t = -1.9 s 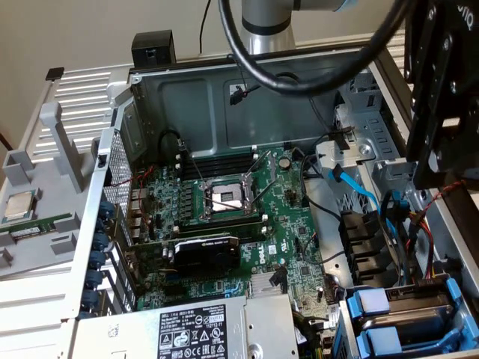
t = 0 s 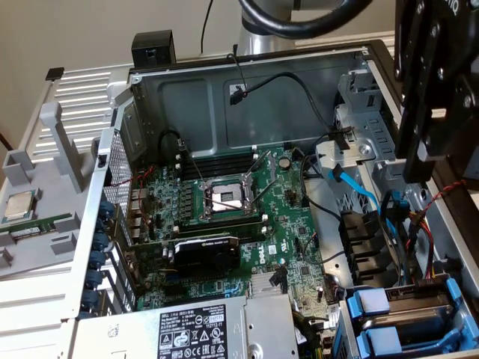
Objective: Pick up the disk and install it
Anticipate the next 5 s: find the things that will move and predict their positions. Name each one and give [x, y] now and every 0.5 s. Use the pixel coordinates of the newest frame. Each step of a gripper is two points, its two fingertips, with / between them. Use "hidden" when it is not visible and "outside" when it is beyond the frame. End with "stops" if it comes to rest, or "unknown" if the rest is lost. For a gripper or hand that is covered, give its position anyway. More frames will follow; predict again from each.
black Robotiq gripper: [416, 181]/[403, 156] [413, 183]/[400, 158] [410, 184]/[397, 160] [409, 190]/[397, 166] [409, 198]/[398, 175] [405, 207]/[395, 183] [402, 213]/[393, 189] [399, 217]/[390, 193] [397, 220]/[388, 196] stops

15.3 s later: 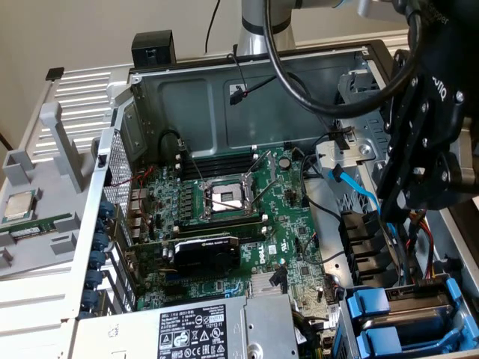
black Robotiq gripper: [392, 222]/[385, 198] [392, 222]/[385, 198] [392, 222]/[385, 199] [393, 219]/[389, 205] stops

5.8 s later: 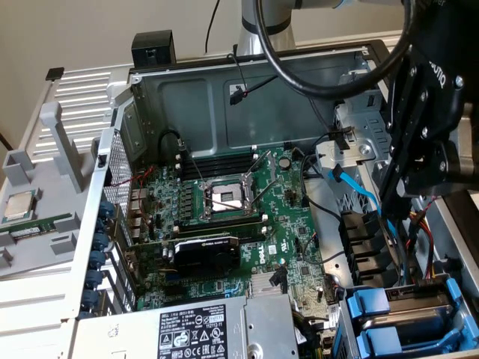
SATA cable with blue connector: [394, 225] [393, 231] [393, 238] [394, 245] [395, 252] [396, 256] [396, 257] [398, 258] [400, 258] [401, 260] [402, 262]
black Robotiq gripper: [396, 217]/[392, 207] [394, 223]/[390, 213] [393, 231]/[389, 221] [395, 241]/[391, 231] [395, 252]/[391, 242] [396, 259]/[392, 249] [398, 260]/[394, 250] [401, 261]/[397, 251] [403, 263]/[399, 253] [405, 265]/[401, 255] [406, 268]/[402, 258]

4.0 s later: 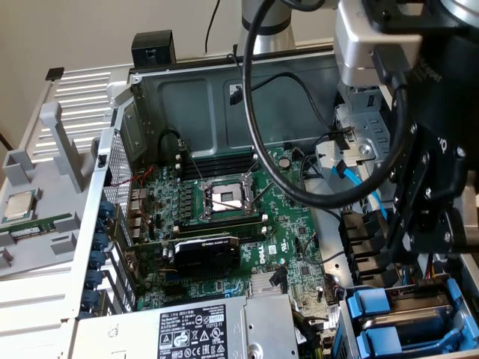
SATA cable with blue connector: [400, 258] [401, 260] [402, 262] [402, 265] [402, 267] [402, 270] stops
black Robotiq gripper: [403, 263]/[399, 253] [405, 265]/[401, 255] [406, 268]/[402, 258] [405, 272]/[402, 263] [405, 277]/[401, 267] [405, 281]/[401, 272] [405, 286]/[401, 276] stops

